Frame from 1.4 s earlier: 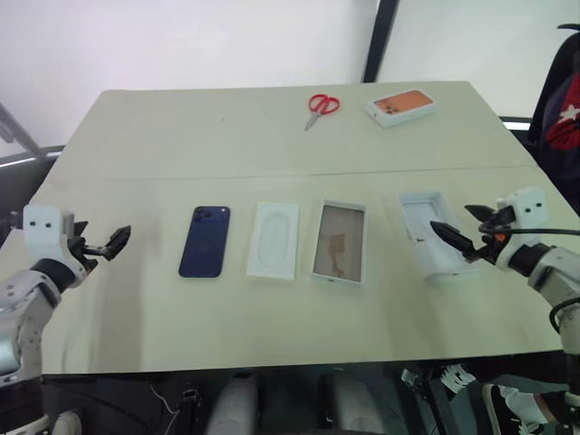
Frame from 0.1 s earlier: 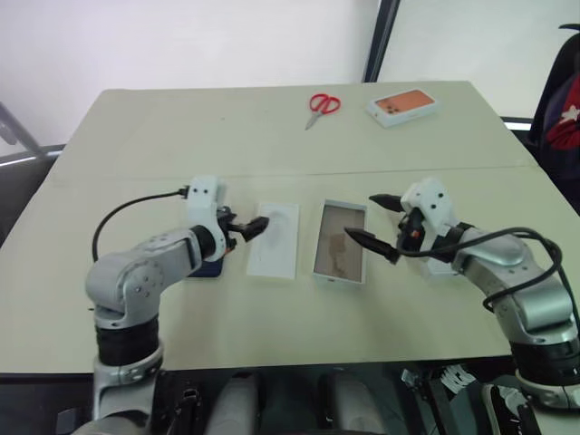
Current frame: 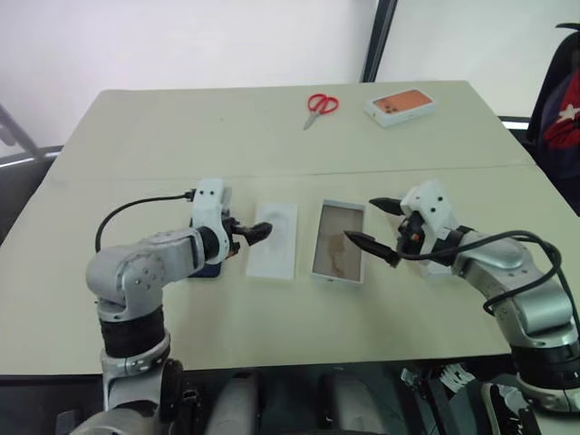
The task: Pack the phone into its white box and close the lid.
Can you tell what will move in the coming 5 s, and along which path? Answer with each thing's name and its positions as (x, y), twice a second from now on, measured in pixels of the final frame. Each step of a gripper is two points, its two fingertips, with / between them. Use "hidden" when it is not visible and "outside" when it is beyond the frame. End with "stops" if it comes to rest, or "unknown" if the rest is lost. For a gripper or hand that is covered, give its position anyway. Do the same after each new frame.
white insert tray: (274, 240) (273, 237) (273, 234) (288, 218) (346, 221) (343, 227) (341, 233) (345, 239) (342, 240) stops
left gripper: (272, 226)/(243, 225) (265, 231)/(249, 236) (259, 237)/(254, 248) (273, 222)/(272, 233) (330, 222)/(327, 231) (327, 228)/(325, 234) (326, 234)/(324, 237) (355, 232)/(333, 228) (283, 220)/(256, 213) (256, 252)/(235, 224) (253, 274)/(237, 243)
right gripper: (343, 231)/(369, 201) (346, 242)/(370, 210) (350, 254)/(371, 219) (363, 255)/(386, 220) (391, 250)/(415, 216) (390, 260)/(414, 226) (390, 267)/(412, 235) (389, 264)/(412, 231) (357, 234)/(360, 227) (345, 223)/(347, 219) (339, 223)/(342, 219)

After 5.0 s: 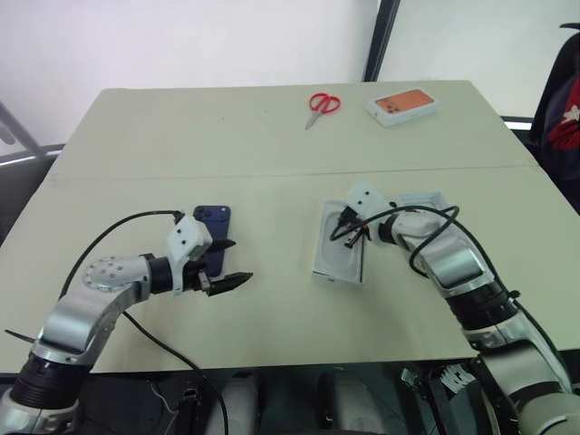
white insert tray: (340, 240) (340, 240) (339, 240) (343, 240) (345, 243) (348, 246) (352, 253) (352, 255) (334, 253) (321, 252) (311, 251)
white box base with brown interior: (340, 243) (340, 243) (340, 243) (343, 243) (345, 245) (348, 247) (352, 256) (352, 258) (334, 255) (322, 254) (311, 253)
left gripper: (253, 274)/(237, 243) (254, 272)/(237, 242) (256, 270)/(238, 241) (257, 268)/(238, 239) (257, 268)/(238, 239) (256, 267)/(237, 239) (256, 267)/(237, 239) (254, 268)/(234, 241) (252, 265)/(232, 237) (234, 244)/(210, 224) (213, 219)/(183, 209)
right gripper: (339, 223)/(342, 219) (339, 224)/(342, 220) (340, 224)/(342, 221) (346, 227)/(349, 223) (341, 248)/(343, 244) (335, 269)/(338, 266) (339, 265)/(341, 259) (343, 298)/(344, 285) (331, 300)/(335, 293) (306, 276)/(311, 267) (279, 249)/(284, 234)

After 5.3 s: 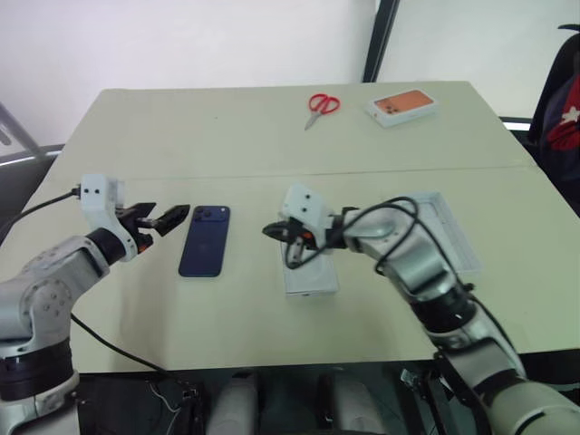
dark blue phone: (205, 241) (205, 241) (206, 241) (207, 239) (205, 237) (205, 238) (207, 235) (219, 232) (236, 230) (251, 231) (279, 237)
left gripper: (189, 206)/(156, 203) (198, 228)/(175, 230) (208, 239)/(186, 243) (218, 244)/(196, 248) (222, 245)/(201, 250) (218, 245)/(202, 253) (215, 242)/(206, 249) (221, 237)/(215, 244) (233, 236)/(228, 243) (250, 237)/(244, 243) (278, 241)/(272, 246)
right gripper: (262, 231)/(266, 227) (234, 245)/(236, 240) (223, 253)/(225, 247) (223, 255)/(225, 249) (222, 257)/(223, 251) (222, 259)/(224, 253) (235, 252)/(237, 247) (265, 242)/(267, 238) (294, 243)/(297, 240) (306, 250)/(308, 247) (327, 242)/(329, 239)

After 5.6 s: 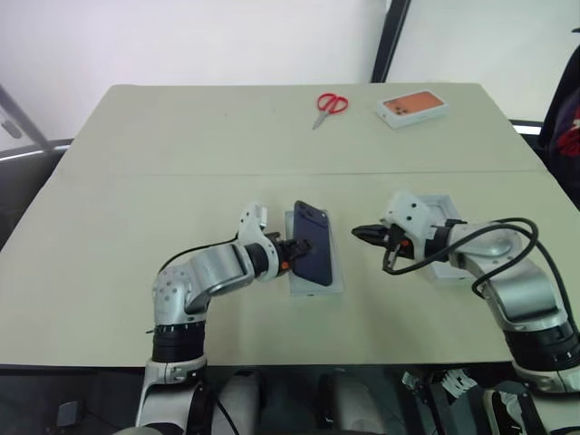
dark blue phone: (312, 243) (312, 249) (308, 252) (307, 252) (313, 250) (339, 253) (358, 255) (367, 256) stops
white box base with brown interior: (307, 253) (307, 253) (307, 253) (307, 253) (314, 251) (340, 255) (358, 257) (367, 257) stops
white box lid with blue phone picture: (438, 235) (438, 235) (438, 235) (438, 235) (438, 235) (438, 235) (438, 235) (438, 235) (438, 235) (444, 235) (435, 220)
left gripper: (313, 245)/(306, 250) (313, 239)/(297, 242) (258, 230)/(244, 231) (263, 254)/(257, 255) (285, 260)/(282, 263) (315, 264)/(312, 266) (334, 267)/(331, 268) (342, 265)/(339, 267) (331, 257)/(328, 260) (318, 256)/(315, 259) (297, 247)/(294, 250)
right gripper: (352, 232)/(353, 229) (350, 228)/(352, 225) (345, 222)/(347, 220) (341, 241)/(343, 239) (339, 252)/(341, 249) (366, 259)/(368, 255) (385, 262)/(387, 259) (395, 263)/(398, 255) (403, 246)/(418, 232) (414, 239)/(428, 233) (410, 228)/(416, 227)

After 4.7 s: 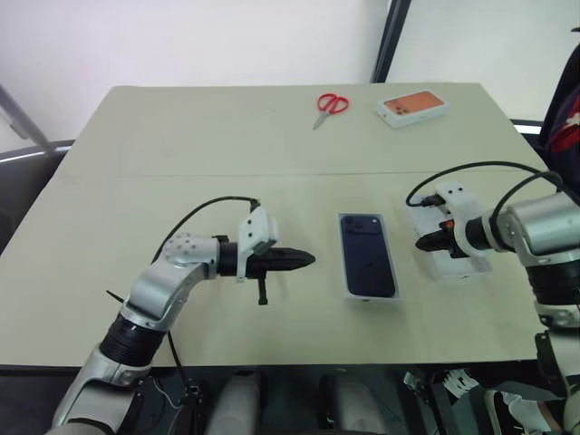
white box lid with blue phone picture: (448, 236) (426, 209) (332, 213) (328, 228) (324, 237) (336, 243) (349, 250) (354, 251) (354, 250) (362, 249) (366, 250)
left gripper: (315, 258)/(313, 261) (285, 240)/(282, 243) (263, 223)/(261, 226) (267, 225)/(264, 229) (273, 226)/(270, 230) (318, 226)/(316, 230) (349, 223)/(346, 227) (305, 237)/(302, 240) (319, 256)/(316, 258) (332, 250)/(330, 253) (335, 252)/(332, 255)
right gripper: (415, 245)/(422, 243) (406, 217)/(411, 216) (322, 219)/(326, 220) (307, 229)/(312, 230) (311, 236)/(316, 236) (338, 226)/(343, 222) (377, 222)/(400, 208) (390, 229)/(398, 223) (383, 243)/(385, 240) (390, 252)/(392, 249) (393, 255)/(395, 252)

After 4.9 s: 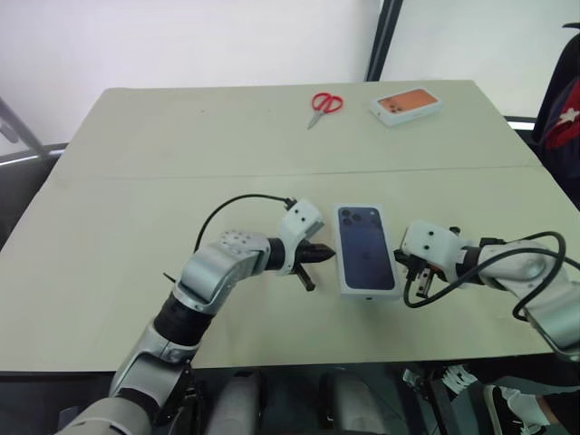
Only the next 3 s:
left gripper: (335, 252)/(333, 255) (333, 253)/(331, 256) (337, 251)/(334, 254) (340, 248)/(337, 251) (342, 243)/(340, 245) (345, 237)/(343, 240) (329, 222)/(326, 225)
right gripper: (393, 255)/(395, 252) (391, 255)/(393, 252) (394, 253)/(396, 250) (395, 253)/(397, 250) (389, 258)/(392, 255) (384, 263)/(386, 261) (383, 242)/(386, 239)

